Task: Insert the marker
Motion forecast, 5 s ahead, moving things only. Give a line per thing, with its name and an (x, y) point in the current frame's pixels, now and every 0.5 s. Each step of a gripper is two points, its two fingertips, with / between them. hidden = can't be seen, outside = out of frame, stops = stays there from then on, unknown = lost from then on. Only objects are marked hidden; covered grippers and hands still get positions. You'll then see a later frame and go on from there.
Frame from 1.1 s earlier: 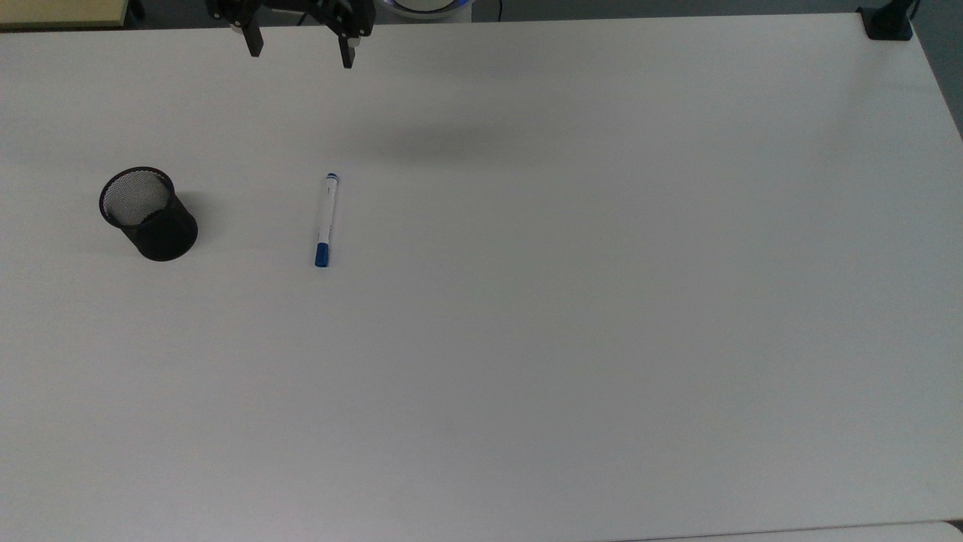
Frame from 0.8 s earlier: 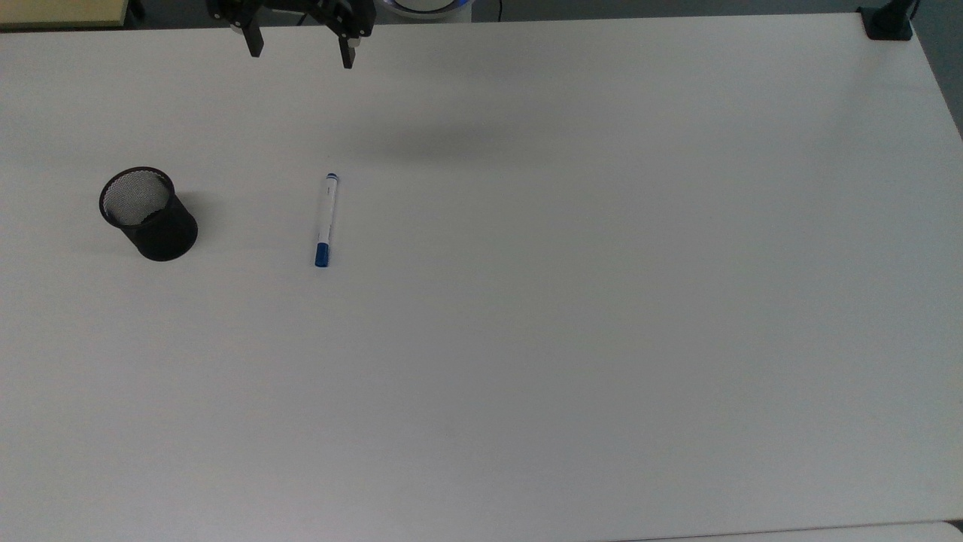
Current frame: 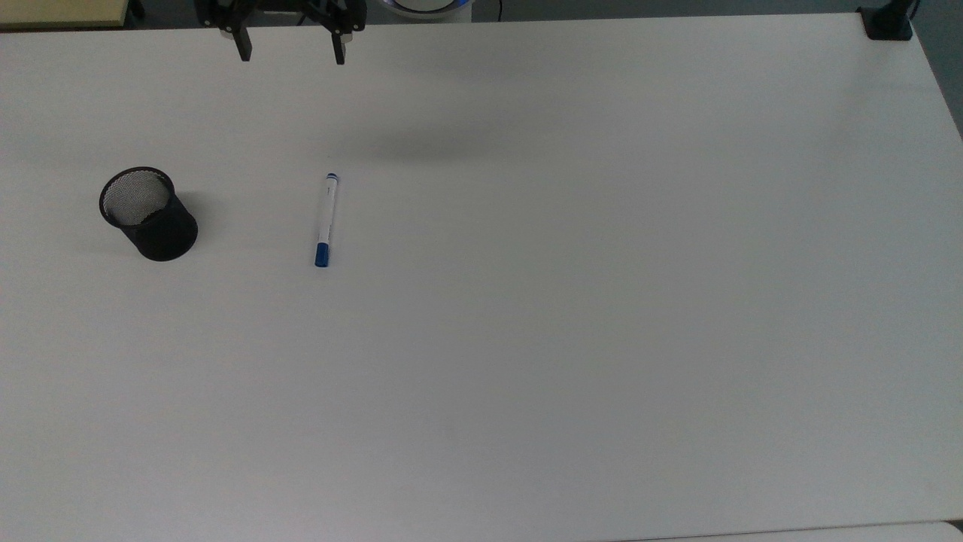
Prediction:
white marker with blue cap: (327, 220) (327, 220) (327, 220) (327, 220) (329, 221) (292, 202) (207, 156) (119, 132) (113, 196) (112, 217) (127, 220)
gripper: (251, 55)/(336, 58) (227, 140)/(306, 137) (250, 215)/(321, 222) (272, 238)/(336, 249) (301, 264)/(330, 270) (311, 269)/(324, 272) (181, 196)/(197, 201) (83, 165)/(100, 167) (74, 227)/(90, 229) (75, 245)/(92, 247) (100, 250)/(117, 251)

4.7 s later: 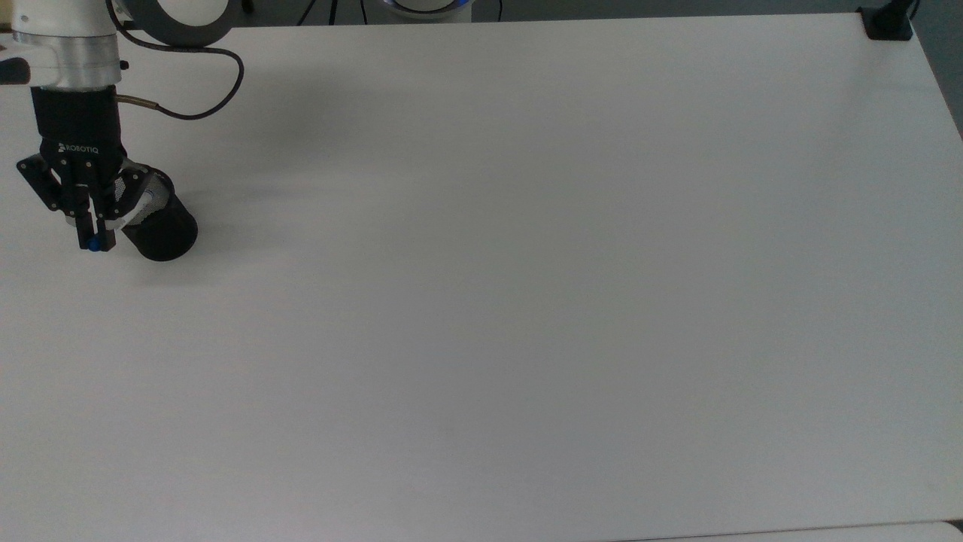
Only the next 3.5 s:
white marker with blue cap: (120, 221) (132, 218) (136, 215) stops
gripper: (89, 250)/(105, 251) (100, 249)/(118, 251) (49, 221)/(125, 228) (57, 172)/(138, 169) (88, 64)/(164, 37) (172, 15)/(248, 8) (214, 33)/(299, 37) (215, 53)/(303, 65)

